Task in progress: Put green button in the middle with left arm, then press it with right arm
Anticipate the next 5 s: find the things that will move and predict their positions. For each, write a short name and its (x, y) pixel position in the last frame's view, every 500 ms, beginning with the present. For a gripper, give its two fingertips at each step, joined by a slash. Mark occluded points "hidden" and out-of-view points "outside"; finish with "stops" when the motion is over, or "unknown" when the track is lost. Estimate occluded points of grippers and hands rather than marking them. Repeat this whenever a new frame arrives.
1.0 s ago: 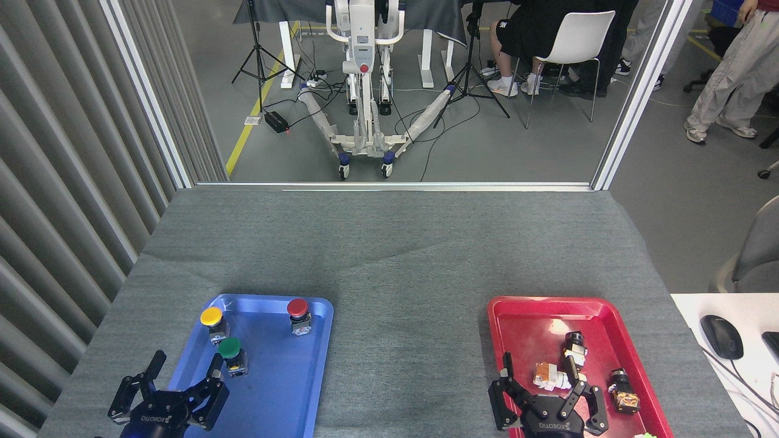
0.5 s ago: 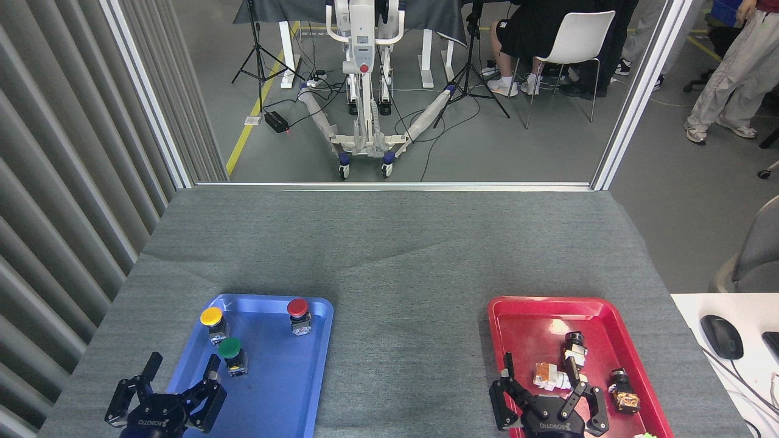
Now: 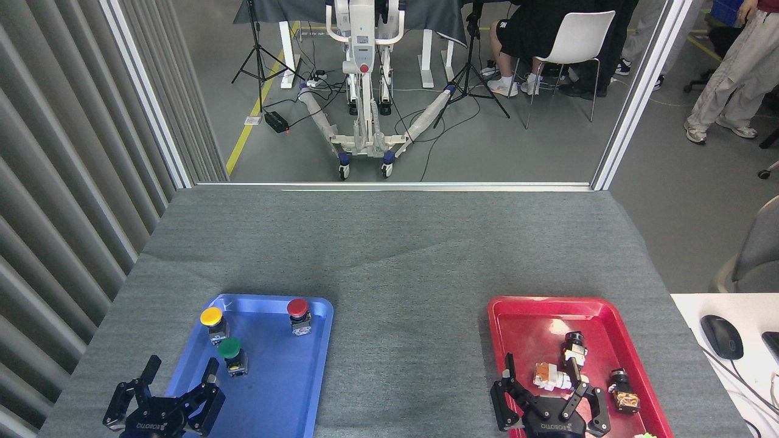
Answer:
green push button: (232, 356) (232, 356) (232, 356) (232, 356) (232, 356) (232, 355) (268, 340) (384, 360) (419, 375) (419, 382) (419, 382)
robot's left gripper: (157, 352)/(210, 354) (156, 351)/(210, 353) (162, 351)/(215, 354) (193, 366)/(243, 366) (197, 355)/(245, 354) (227, 349)/(246, 348) (258, 334)/(258, 334) (392, 352)/(392, 352) (425, 369)/(425, 370) (407, 356)/(439, 393) (295, 338)/(343, 358)
robot's right gripper: (567, 356)/(510, 353) (568, 358)/(510, 355) (567, 358)/(509, 355) (567, 358)/(509, 355) (567, 357)/(509, 355) (567, 357)/(509, 355) (566, 357)/(509, 354) (566, 357)/(508, 354) (565, 357)/(508, 355) (563, 358)/(506, 356) (497, 351)/(489, 351)

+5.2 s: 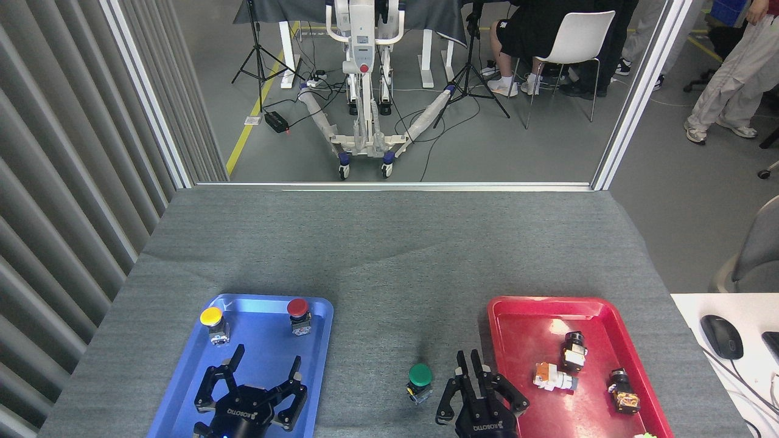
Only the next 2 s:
robot's left gripper: (240, 343)/(292, 352) (214, 349)/(268, 353) (207, 351)/(261, 352) (209, 350)/(262, 351) (212, 345)/(265, 347)
robot's right gripper: (465, 351)/(464, 351) (425, 371)/(423, 371) (457, 360)/(406, 370) (528, 362)/(472, 362) (559, 374)/(502, 372)

